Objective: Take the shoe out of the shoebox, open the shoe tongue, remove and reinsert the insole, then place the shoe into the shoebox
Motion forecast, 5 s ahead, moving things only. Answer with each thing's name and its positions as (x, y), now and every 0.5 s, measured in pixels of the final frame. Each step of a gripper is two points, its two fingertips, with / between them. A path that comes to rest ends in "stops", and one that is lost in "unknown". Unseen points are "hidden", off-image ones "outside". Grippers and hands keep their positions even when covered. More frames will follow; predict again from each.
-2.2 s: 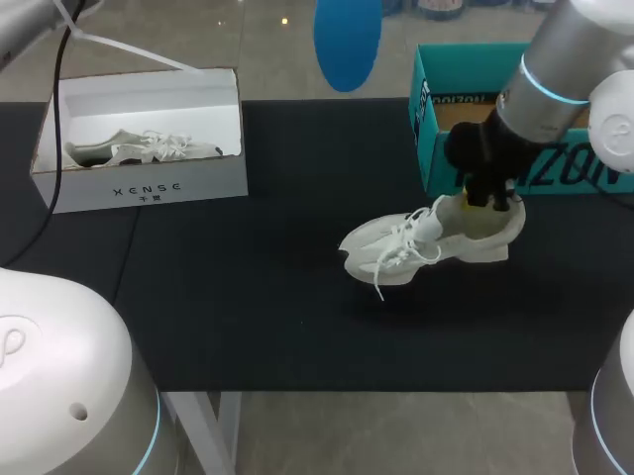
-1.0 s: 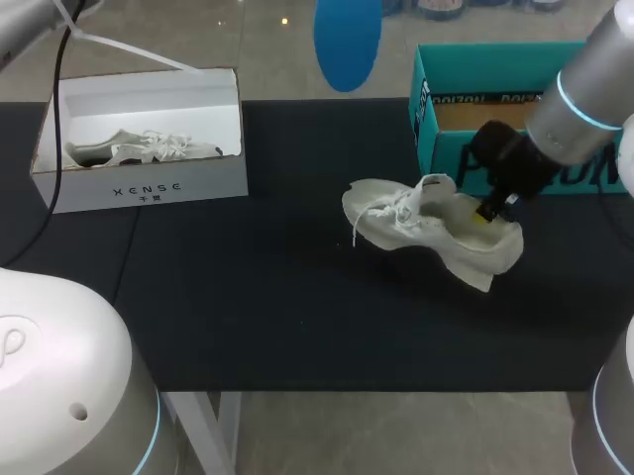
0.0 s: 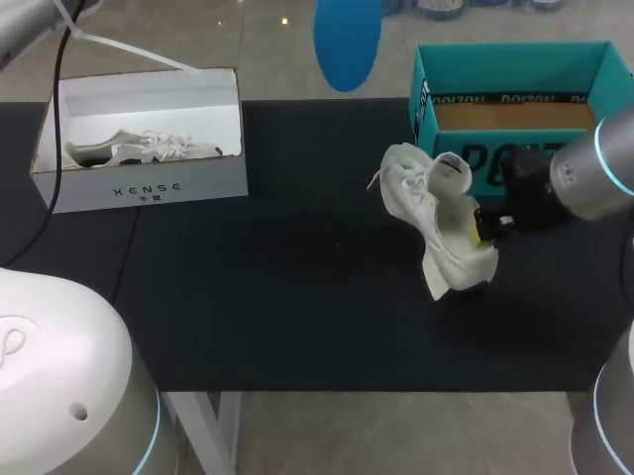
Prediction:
white sneaker: (441, 220) (456, 237) (442, 255) (429, 273) (421, 281) stops
right gripper: (474, 239)/(480, 237) (474, 244)/(481, 245) (463, 266)/(471, 268) (451, 289)/(460, 290) (439, 294)/(456, 300) (435, 249)/(480, 264) (445, 229)/(498, 237) (464, 209)/(510, 230) (477, 193)/(504, 232) (474, 161)/(488, 213) (454, 120)/(460, 179)

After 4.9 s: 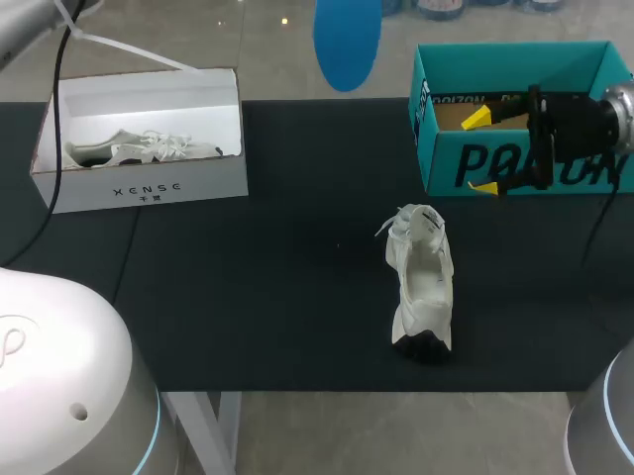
blue and black insole: (348, 22) (348, 22) (348, 22) (348, 22) (348, 22) (344, 38) (341, 50) (341, 52) (350, 62) (369, 80) (388, 86)
left gripper: outside outside outside outside outside (335, 0)/(336, 3) (335, 2)/(336, 5) (337, 3)/(338, 7) (348, 27)/(349, 32) (370, 65)/(371, 72) (392, 75)/(391, 83)
right gripper: (462, 127)/(469, 186) (425, 91)/(425, 152) (424, 64)/(424, 128) stops

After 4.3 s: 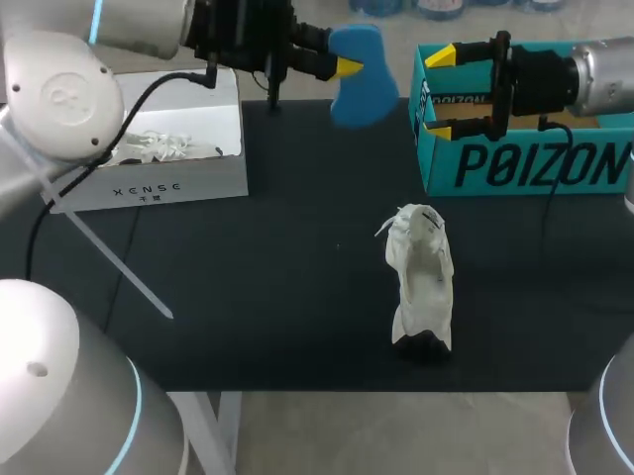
blue and black insole: (362, 77) (381, 84) (400, 90) (417, 96) (429, 99) (426, 96) (423, 109) (423, 114) stops
left gripper: (362, 60)/(364, 67) (383, 71)/(383, 79) (405, 82)/(403, 90) (424, 91)/(421, 100) (435, 98)/(432, 107) (434, 101)/(431, 113) (408, 96)/(388, 136) (389, 70)/(348, 123) (390, 51)/(334, 100) (400, 42)/(335, 77) (417, 31)/(345, 50)
right gripper: (424, 64)/(424, 128) (424, 64)/(424, 128) (424, 64)/(424, 128) (424, 67)/(424, 126) (424, 79)/(426, 117) (424, 90)/(425, 105) stops

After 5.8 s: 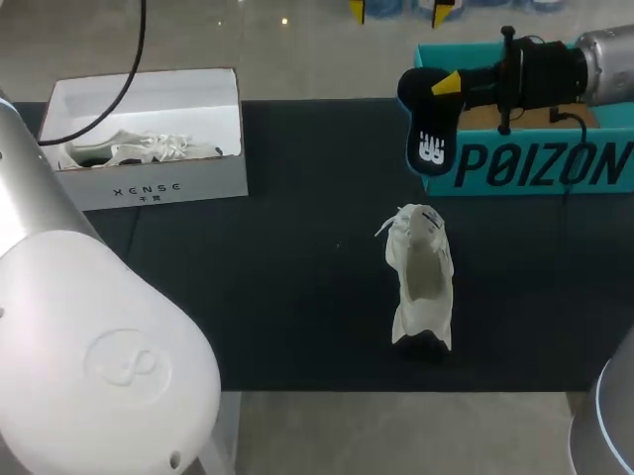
left gripper: (434, 29)/(362, 25) (437, 26)/(366, 22) (440, 24)/(368, 22) (400, 42)/(329, 56) (368, 56)/(308, 95) (353, 42)/(317, 104) (351, 39)/(337, 109) (387, 68)/(379, 136) (405, 88)/(399, 137) (412, 104)/(406, 122) (413, 110)/(407, 121)
right gripper: (432, 91)/(433, 101) (435, 92)/(436, 102) (422, 97)/(424, 107) (422, 97)/(424, 107) (422, 97)/(424, 107) (422, 97)/(424, 107) (422, 97)/(424, 107) (422, 97)/(424, 107) (422, 97)/(424, 107) (422, 97)/(424, 107) (433, 89)/(439, 121)

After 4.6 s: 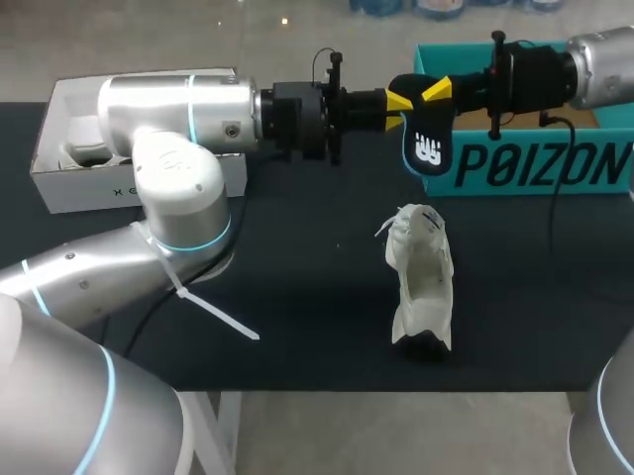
blue and black insole: (424, 123) (424, 127) (416, 137) (419, 140) (422, 139) (421, 137) (421, 137) (421, 137) (421, 137) (421, 143) (422, 150)
left gripper: (413, 107)/(407, 119) (413, 111)/(407, 122) (403, 121)/(397, 131) (406, 124)/(400, 134) (410, 123)/(404, 134) (409, 122)/(403, 133) (408, 122)/(403, 133) (409, 122)/(403, 133) (409, 122)/(403, 133) (409, 127)/(404, 138) (410, 134)/(404, 144)
right gripper: (422, 97)/(424, 107) (436, 87)/(443, 125) (503, 116)/(529, 155) (512, 126)/(551, 159) (534, 167)/(572, 172) (566, 185)/(608, 179) (580, 189)/(623, 181) (580, 189)/(623, 181) (581, 206)/(625, 195) (592, 221)/(625, 203) (604, 233)/(625, 210)

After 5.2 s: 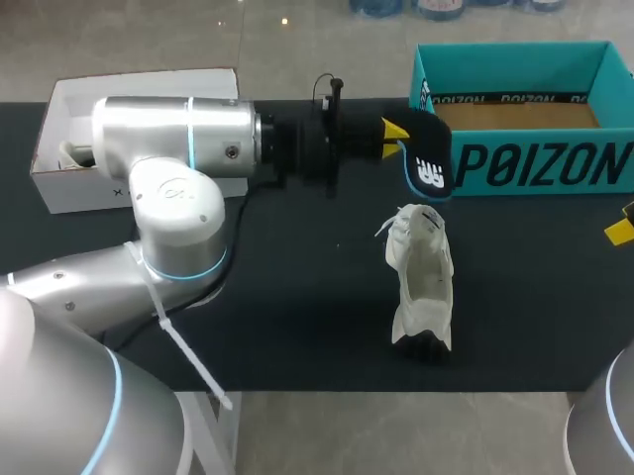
blue and black insole: (422, 153) (421, 198) (420, 243) (421, 272) (425, 275) (429, 279) (430, 278) (427, 274) (425, 270) stops
left gripper: (410, 137)/(404, 146) (409, 182)/(402, 191) (408, 228)/(400, 235) (410, 257)/(401, 264) (416, 263)/(408, 270) (422, 268)/(414, 276) (424, 269)/(417, 276) (422, 267)/(416, 274) stops

